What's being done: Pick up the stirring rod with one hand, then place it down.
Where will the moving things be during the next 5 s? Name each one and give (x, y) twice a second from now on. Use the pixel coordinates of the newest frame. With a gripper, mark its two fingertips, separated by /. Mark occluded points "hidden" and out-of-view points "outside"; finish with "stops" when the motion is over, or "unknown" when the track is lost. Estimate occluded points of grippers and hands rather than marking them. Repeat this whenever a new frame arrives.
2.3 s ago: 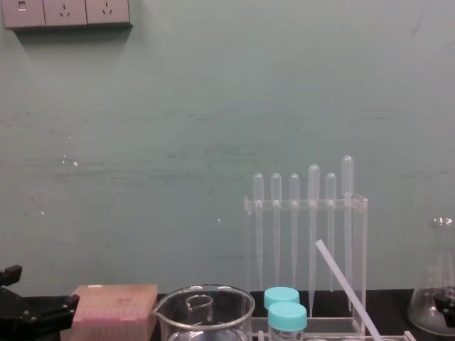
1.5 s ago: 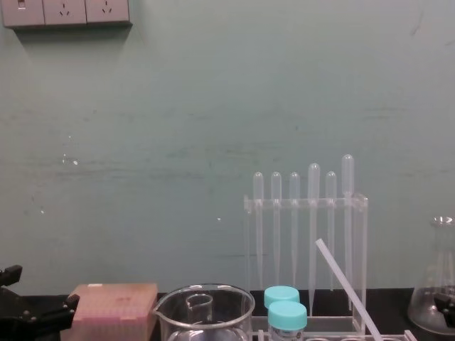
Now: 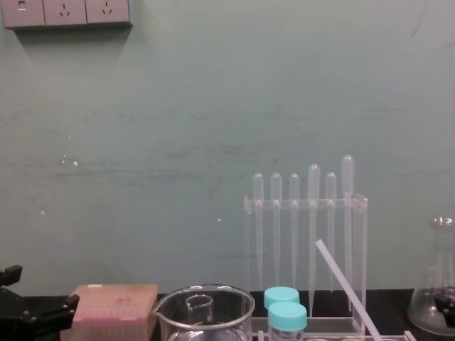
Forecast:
white plastic stirring rod: (369, 324) (369, 324) (369, 324) (369, 324) (369, 324) (369, 324) (369, 324) (370, 324) (372, 315) (368, 195) (389, 200)
right black gripper: (437, 300)/(454, 270) (406, 260)/(442, 221) (375, 220)/(429, 173) (325, 267)/(366, 233) (304, 290)/(340, 264) (305, 291)/(338, 269) (311, 286)/(331, 273) (323, 281)/(328, 278) (326, 269)/(332, 266) (335, 141)/(341, 137) (361, 144)/(368, 138)

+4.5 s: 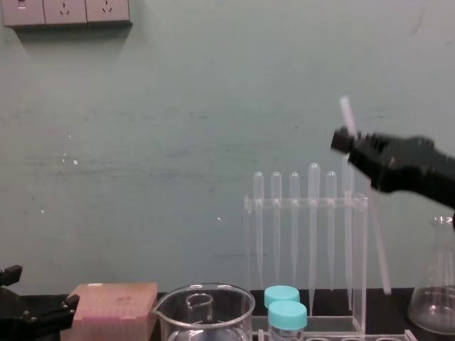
white plastic stirring rod: (368, 195) (389, 200) (392, 209) stops
right black gripper: (335, 141)/(341, 137) (361, 144)/(368, 138) (364, 151)/(371, 146) stops

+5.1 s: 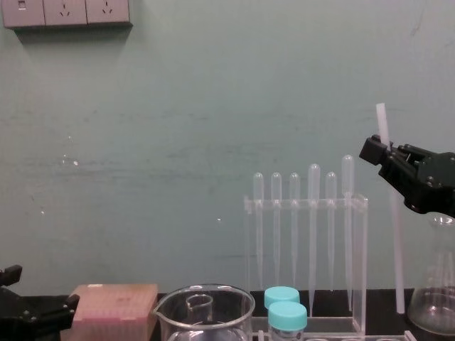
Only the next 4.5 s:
white plastic stirring rod: (393, 208) (395, 237) (382, 270) (377, 290) (372, 306) (371, 309) (369, 324) stops
right black gripper: (364, 150)/(371, 144) (361, 180)/(368, 173) (346, 215)/(352, 209) (338, 237)/(344, 231) (332, 255)/(338, 248) (329, 255)/(337, 246) (321, 255)/(341, 234) (326, 246)/(356, 215) (369, 277)/(404, 249) (395, 296)/(432, 269)

